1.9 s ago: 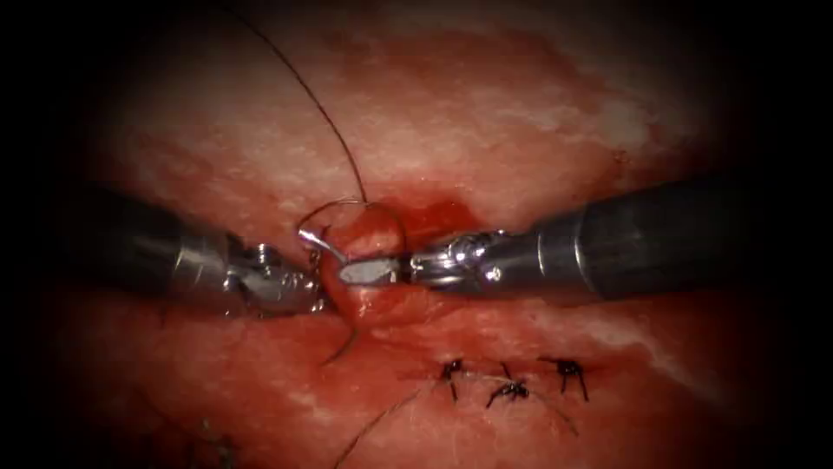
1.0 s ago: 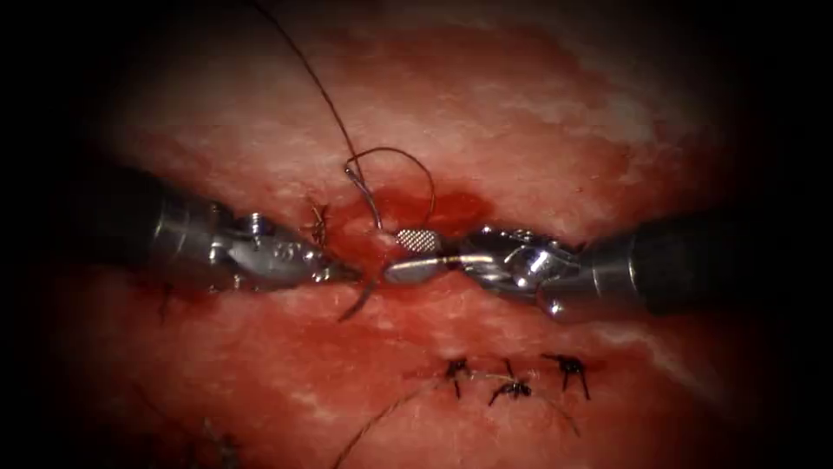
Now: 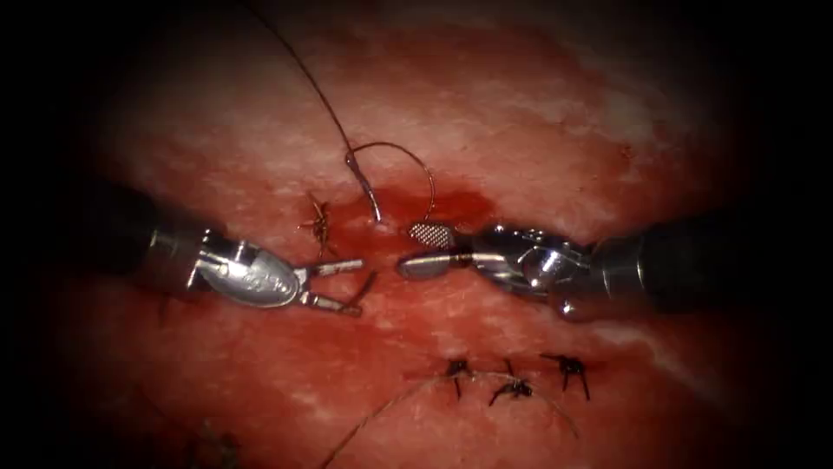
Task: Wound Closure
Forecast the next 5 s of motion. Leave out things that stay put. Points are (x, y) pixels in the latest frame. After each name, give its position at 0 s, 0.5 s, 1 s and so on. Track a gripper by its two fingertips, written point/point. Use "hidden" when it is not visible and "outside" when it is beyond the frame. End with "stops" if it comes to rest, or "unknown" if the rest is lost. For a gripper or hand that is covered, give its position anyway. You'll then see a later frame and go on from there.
curved suture needle: (368, 236) (370, 234) (388, 224) (383, 248) (372, 319) (319, 249) (265, 180) (267, 206) (271, 221) (256, 206) (183, 150)
dark suture thread: (348, 143) (348, 143) (354, 146) (349, 143) (336, 130) (331, 134) (325, 137) (328, 141) (332, 143) (325, 147) (299, 157)
left gripper: (362, 264)/(361, 313) (388, 266)/(384, 307) (379, 262)/(379, 278) (377, 271)/(377, 289) (364, 330)/(359, 345) (307, 270)/(305, 292) (250, 211)/(250, 240) (245, 246)/(243, 279) (247, 267)/(246, 302) (230, 250)/(229, 283) (162, 190)/(163, 216)
right gripper: (410, 231)/(397, 270) (405, 232)/(393, 270) (406, 233)/(393, 272) (406, 234)/(392, 272) (406, 236)/(393, 274) (402, 236)/(390, 279) (397, 237)/(387, 284) (372, 234)/(362, 288) (363, 232)/(351, 284) (360, 258)/(360, 266) (346, 303)/(343, 322)

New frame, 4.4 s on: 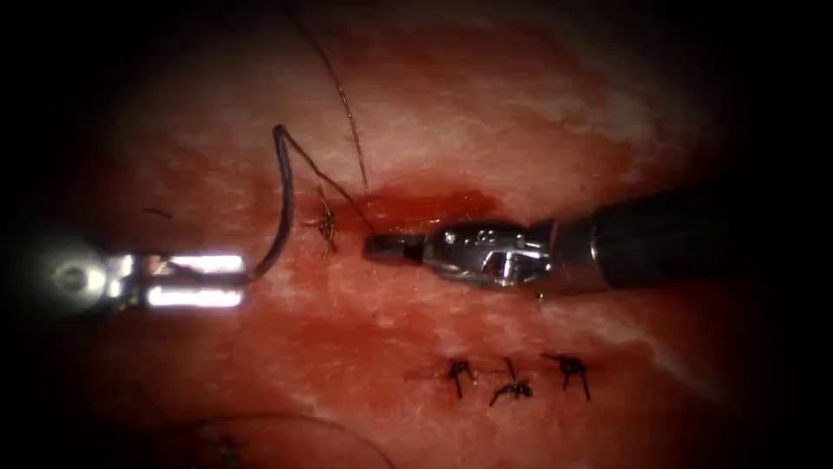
curved suture needle: (271, 219) (195, 154) (135, 134) (136, 134) (137, 134) (138, 135) (140, 136) (131, 137) stops
dark suture thread: (329, 146) (306, 154) (271, 169) (277, 165) (284, 160) (290, 153) (296, 138) (291, 137) (295, 132) (312, 133) (332, 137)
left gripper: (243, 263)/(242, 298) (174, 198)/(174, 224) (115, 160)/(117, 182) (117, 160)/(120, 182) (119, 160)/(123, 181) (122, 161)/(126, 181) (127, 164)/(131, 182) (117, 160)/(121, 178) stops
right gripper: (364, 244)/(364, 251) (344, 314)/(344, 323) (354, 258)/(341, 319) (353, 272)/(344, 315) (351, 286)/(348, 310) (351, 295)/(350, 314) (355, 284)/(347, 352) (378, 247)/(370, 312) (359, 252)/(357, 272) (355, 276)/(353, 315) (358, 302)/(353, 379)

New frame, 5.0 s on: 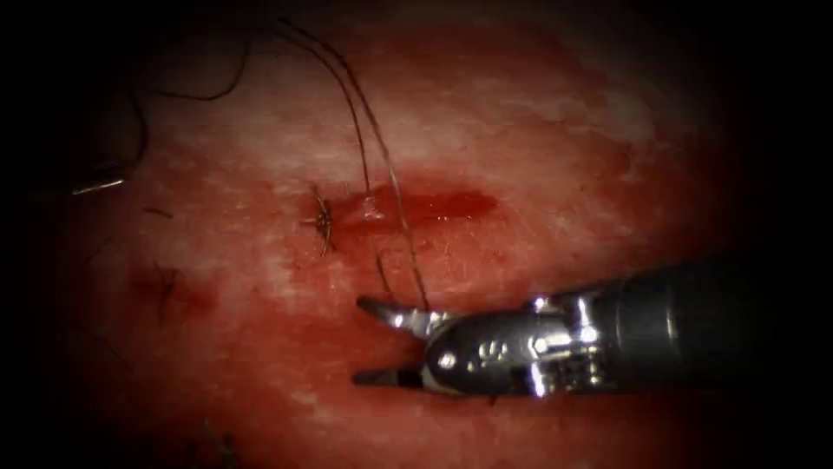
dark suture thread: (332, 137) (371, 137) (346, 146) (333, 158) (332, 161) (332, 158) (325, 156) (312, 137) (306, 169) (292, 182) (307, 150)
right gripper: (358, 302)/(353, 379) (427, 270)/(422, 341) (465, 245)/(458, 317) (419, 235)/(411, 301) (380, 236)/(373, 297) (382, 237)/(378, 296) (375, 242)/(370, 298) (359, 298)/(359, 307) (318, 370)/(327, 435) (386, 265)/(388, 321) (350, 275)/(351, 291)

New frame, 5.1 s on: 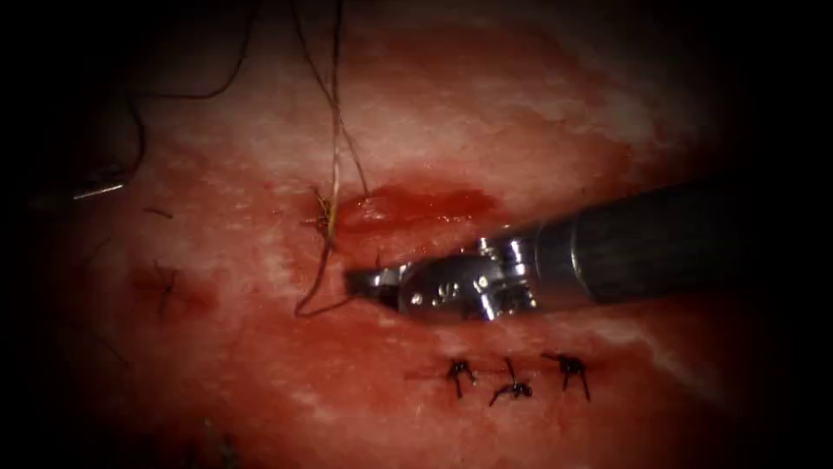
dark suture thread: (308, 146) (293, 190) (293, 214) (281, 227) (274, 222) (267, 209) (267, 221) (307, 227) (326, 228) (331, 227) (325, 223)
right gripper: (345, 276)/(346, 287) (323, 375)/(325, 385) (312, 426)/(313, 438) (301, 387)/(320, 450) (361, 286)/(372, 350) (350, 278)/(354, 298) (337, 333)/(338, 344) (310, 424)/(313, 435) (309, 388)/(325, 445) (384, 271)/(391, 326) (356, 291)/(357, 302)

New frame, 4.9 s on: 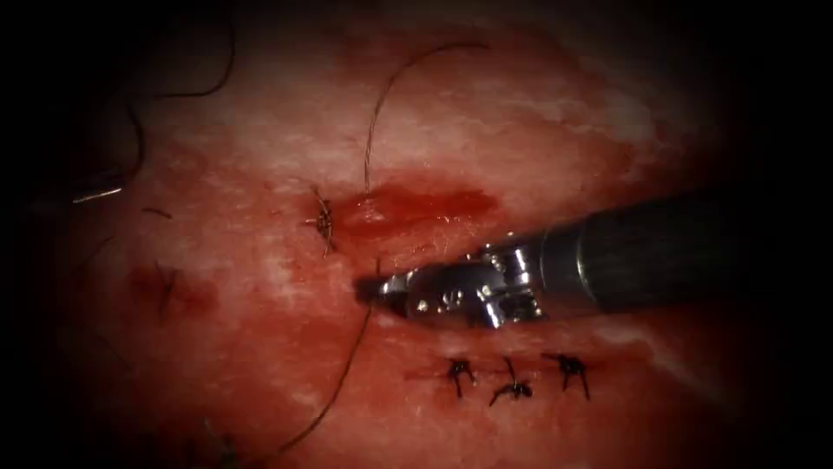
curved suture needle: (133, 149) (134, 149) (135, 150) (148, 148) (168, 196) (178, 229) (178, 228) (179, 227) (180, 227) (169, 240) (158, 253)
dark suture thread: (325, 221) (325, 232) (325, 238) (330, 238) (332, 244) (332, 248) (332, 248) (332, 249) (332, 250) (336, 258) (340, 266)
left gripper: (117, 172)/(121, 190) (118, 172)/(122, 190) (119, 172)/(123, 190) (134, 170)/(138, 188) (136, 205)/(140, 217) (131, 187)/(142, 235) (132, 163)/(148, 232) (135, 167)/(150, 229) (138, 172)/(152, 227) (162, 219)/(173, 279) (187, 265)/(195, 331)
right gripper: (357, 285)/(358, 296) (351, 331)/(353, 340) (350, 342)/(361, 368) (417, 295)/(421, 351) (457, 237)/(446, 306) (441, 134)/(415, 185) (412, 90)/(387, 123) (385, 107)/(371, 129) (358, 124)/(355, 134) (406, 121)/(393, 149) (453, 117)/(430, 165)

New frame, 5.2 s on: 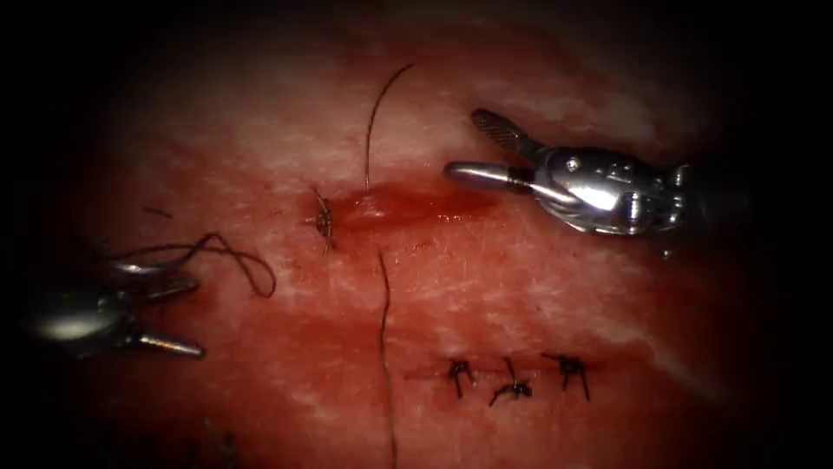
curved suture needle: (154, 258) (192, 302) (196, 284) (150, 173) (173, 260) (194, 332) (200, 307) (180, 201) stops
dark suture thread: (341, 270) (356, 284) (355, 278) (332, 241) (346, 268) (358, 296) (350, 288) (332, 244) stops
left gripper: (197, 284)/(203, 352) (289, 296)/(292, 379) (284, 235)/(287, 313) (130, 63)/(138, 104) (179, 211)/(172, 275) (262, 317)/(240, 393) (275, 258)/(253, 330) (203, 65)/(200, 129) (248, 139)/(240, 211) (292, 213)/(280, 293) (328, 272)/(312, 358)
right gripper: (472, 116)/(445, 171) (472, 119)/(445, 172) (470, 123)/(443, 175) (465, 126)/(437, 180) (456, 132)/(429, 187) (449, 138)/(422, 193) (443, 141)/(416, 196) (436, 143)/(409, 198) stops

